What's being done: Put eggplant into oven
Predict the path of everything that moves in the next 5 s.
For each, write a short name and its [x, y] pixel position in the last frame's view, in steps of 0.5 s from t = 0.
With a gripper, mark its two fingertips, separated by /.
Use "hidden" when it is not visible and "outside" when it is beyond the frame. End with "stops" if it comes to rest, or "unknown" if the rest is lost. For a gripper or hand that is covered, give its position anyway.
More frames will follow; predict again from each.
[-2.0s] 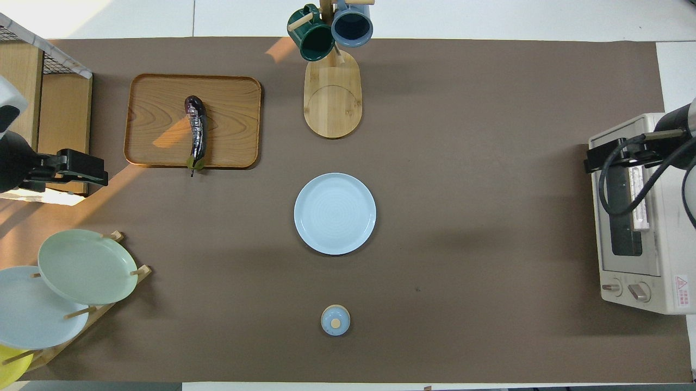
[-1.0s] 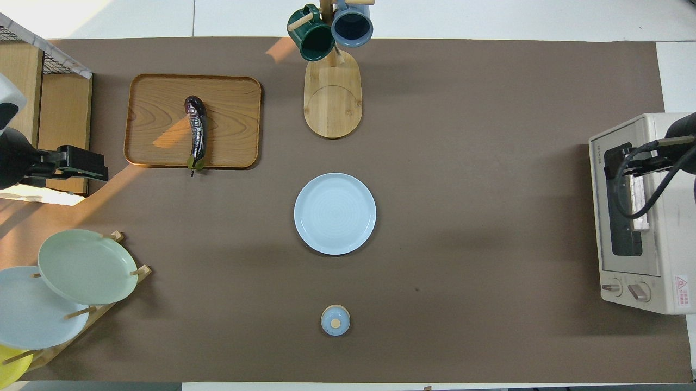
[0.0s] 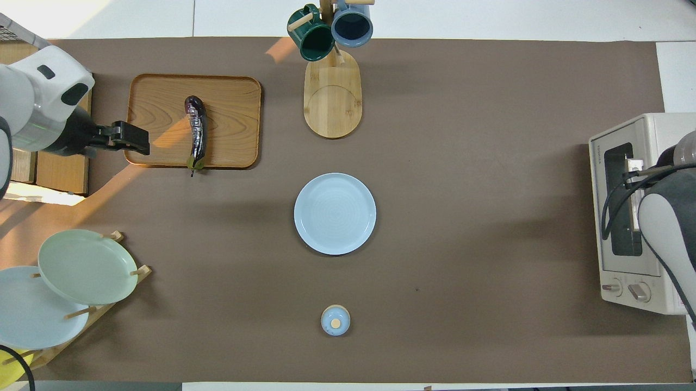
purple eggplant: [197, 134] [197, 134] [197, 134] [197, 134] [197, 134] [194, 130] [185, 123] [226, 144] [304, 198] [329, 225] [337, 217]
toaster oven door with glass window: [624, 199] [618, 199] [591, 200] [570, 203] [566, 204] stops
robot's left gripper: [143, 147]/[92, 150] [176, 133]/[134, 134] [210, 137]/[172, 136] [211, 136]/[174, 133] [213, 135]/[179, 133] [200, 133]/[189, 132] [194, 127]/[182, 126] [236, 148]/[222, 148] [310, 191]/[296, 191] [336, 219]/[323, 219] [347, 220]/[335, 220]
robot's right gripper: [640, 183]/[640, 183] [621, 184]/[621, 185] [563, 188]/[562, 188] [531, 192]/[530, 192] [523, 194]/[523, 194] [520, 197]/[520, 197] [495, 198]/[495, 198] [513, 187]/[481, 189] [522, 190]/[479, 191] stops

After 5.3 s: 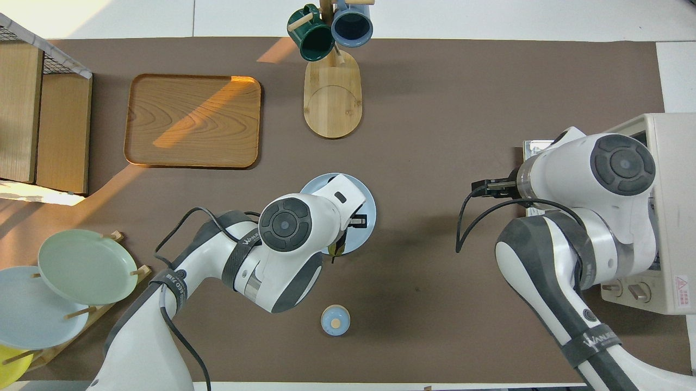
purple eggplant: [341, 213] [341, 213] [341, 213] [341, 213] hidden [341, 213] [350, 205] [357, 199] hidden hidden hidden
light blue plate: [335, 213] [335, 213] [335, 213] [335, 213] [335, 213] [335, 213] [345, 206] [352, 201] hidden hidden hidden
robot's left gripper: [347, 217]/[336, 217] [350, 217]/[332, 216] [305, 186]/[262, 186] [168, 153]/[119, 154] [153, 180]/[99, 179] [137, 187]/[81, 186] [127, 176]/[69, 175] [126, 176]/[68, 174] [123, 176]/[65, 174] stops
robot's right gripper: [524, 189]/[481, 191] [524, 189]/[481, 191] [524, 189]/[481, 191] [420, 165]/[375, 168] [330, 189]/[290, 190] [321, 199]/[290, 200] [315, 201]/[296, 202] [329, 196]/[328, 196] [424, 169]/[423, 169] [524, 190]/[522, 190] [564, 208]/[563, 208]

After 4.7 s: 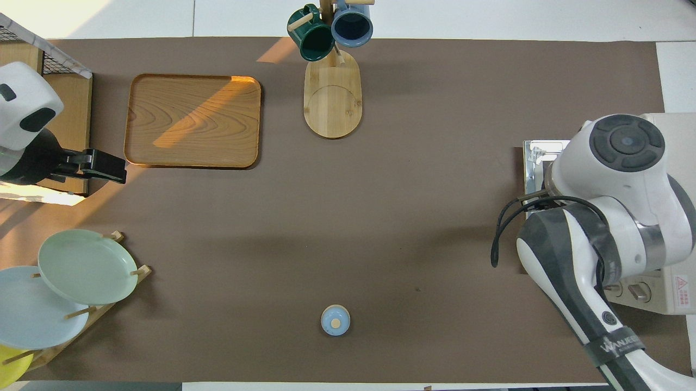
light blue plate: hidden [620, 199] [618, 204] [618, 206] [618, 208] [624, 210] [625, 210] [627, 210] [629, 210] hidden hidden
toaster oven door with glass window: [563, 204] [563, 204] [563, 204] [563, 204] [563, 204] [563, 204] [563, 204] [564, 204] [572, 203] [596, 201] [620, 199]
robot's right gripper: [547, 202]/[546, 203] [583, 208]/[582, 208] [581, 216]/[580, 216] [583, 220]/[580, 220] [589, 203]/[564, 212] [499, 205]/[499, 205] [513, 210]/[513, 210] [521, 209]/[521, 209] [537, 202]/[537, 202] [611, 191]/[611, 191] [636, 189]/[631, 192]

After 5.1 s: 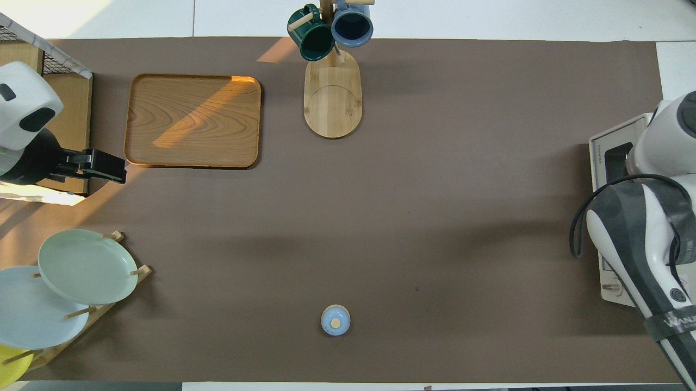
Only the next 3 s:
robot's right gripper: [636, 190]/[625, 194] [675, 182]/[620, 194] [658, 177]/[604, 187] [647, 170]/[592, 178] [646, 169]/[590, 178] [652, 171]/[595, 178] [652, 162]/[595, 169]

